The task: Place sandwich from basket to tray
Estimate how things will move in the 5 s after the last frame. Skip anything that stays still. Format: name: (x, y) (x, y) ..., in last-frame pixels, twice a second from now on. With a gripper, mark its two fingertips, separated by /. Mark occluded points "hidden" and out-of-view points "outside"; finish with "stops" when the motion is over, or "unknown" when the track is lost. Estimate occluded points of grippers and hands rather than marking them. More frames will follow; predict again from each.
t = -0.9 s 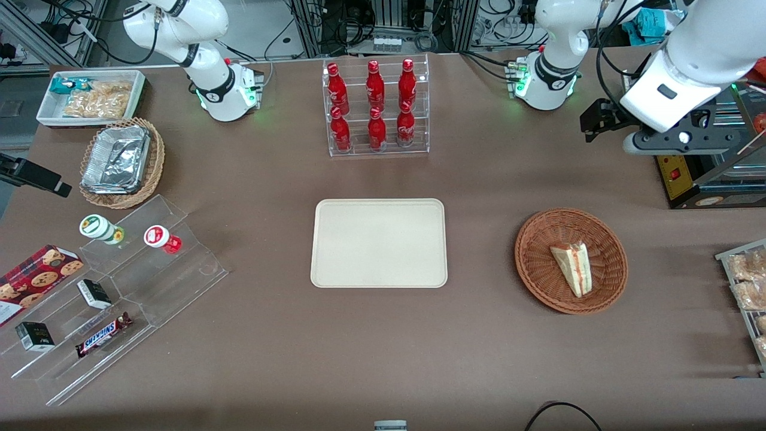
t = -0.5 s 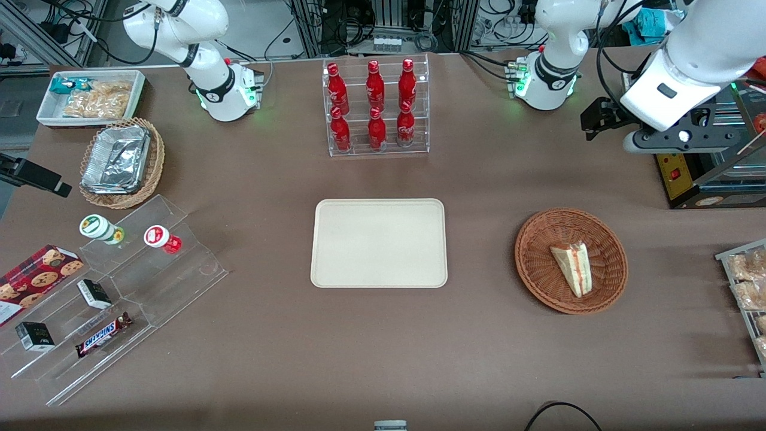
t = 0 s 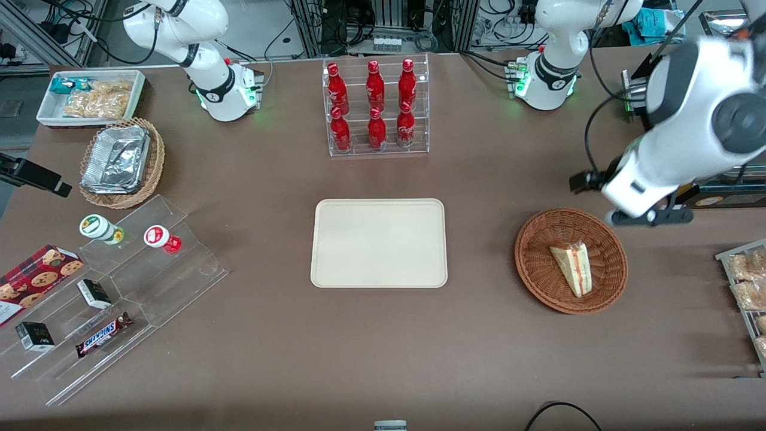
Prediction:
triangular sandwich: (573, 267) (574, 267) (574, 268) (575, 268) (576, 268) (575, 269) (571, 274) (522, 263) (431, 251) (380, 249) (375, 251)
gripper: (578, 190)/(621, 188) (561, 232)/(595, 226) (566, 247)/(596, 237) (562, 254)/(589, 239) (554, 258)/(578, 238) (556, 267)/(578, 247) (564, 274)/(574, 265) (520, 248)/(530, 245) (418, 227)/(425, 226) (370, 238)/(379, 237) (366, 246)/(395, 243)

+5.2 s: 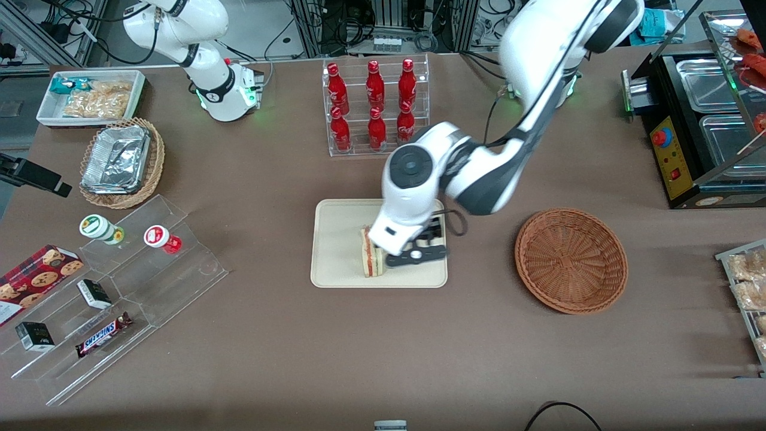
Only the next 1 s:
gripper: (389, 249)/(425, 243) (504, 225)/(548, 221) (593, 184)/(641, 180)

